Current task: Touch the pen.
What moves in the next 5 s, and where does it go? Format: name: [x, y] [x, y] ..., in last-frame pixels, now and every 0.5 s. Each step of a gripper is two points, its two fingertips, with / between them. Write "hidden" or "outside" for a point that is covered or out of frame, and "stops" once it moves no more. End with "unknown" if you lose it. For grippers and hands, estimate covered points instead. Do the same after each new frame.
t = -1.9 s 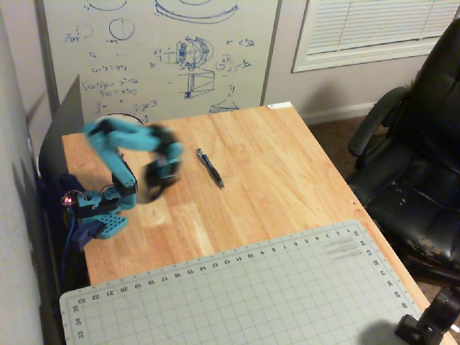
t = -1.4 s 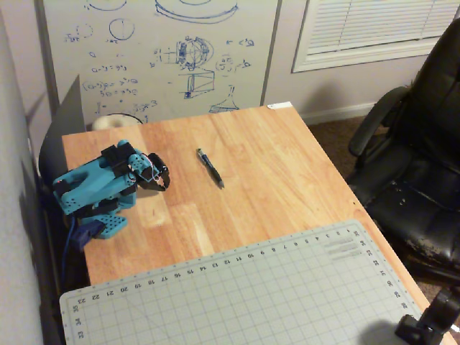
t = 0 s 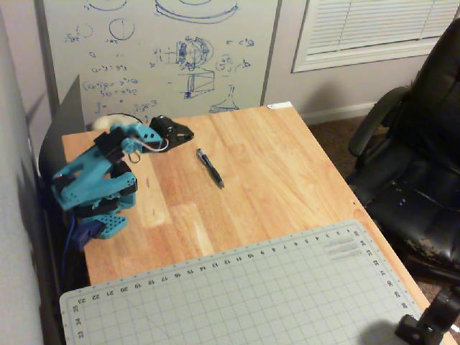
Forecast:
robot gripper: [193, 138]/[193, 135] [206, 136]/[208, 134] [217, 138]/[219, 136] [223, 150]/[226, 149] [229, 156]/[232, 155] [228, 157]/[231, 155] [215, 150]/[218, 148] [199, 169]/[202, 167] [206, 168]/[208, 168] [203, 170]/[205, 169] [192, 173]/[195, 172]

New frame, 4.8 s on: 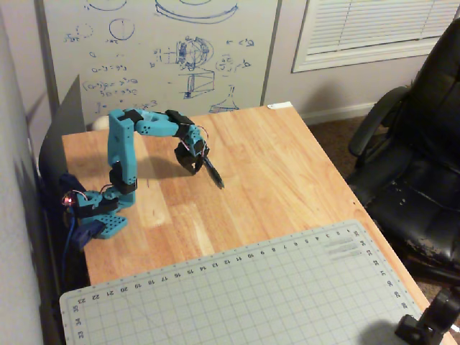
black pen: [211, 168] [211, 168] [211, 168] [211, 168] [211, 168] [211, 168] [211, 168] [211, 168] [211, 168] [210, 169] [203, 175]
robot gripper: [193, 175]/[195, 173] [194, 168]/[197, 167] [204, 151]/[207, 150] [201, 149]/[204, 148] [198, 150]/[201, 149] [209, 158]/[212, 157] [213, 161]/[216, 160] [211, 165]/[213, 164] stops

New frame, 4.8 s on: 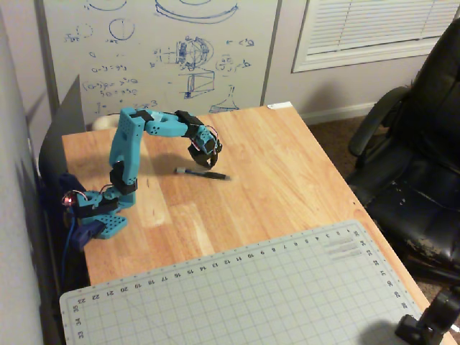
robot gripper: [208, 169]/[211, 167] [211, 165]/[213, 164] [212, 174]/[216, 173] [212, 176]/[218, 175] [212, 174]/[215, 173] [211, 175]/[214, 174] [209, 173]/[214, 173] [208, 172]/[213, 173] [212, 168]/[216, 168] stops

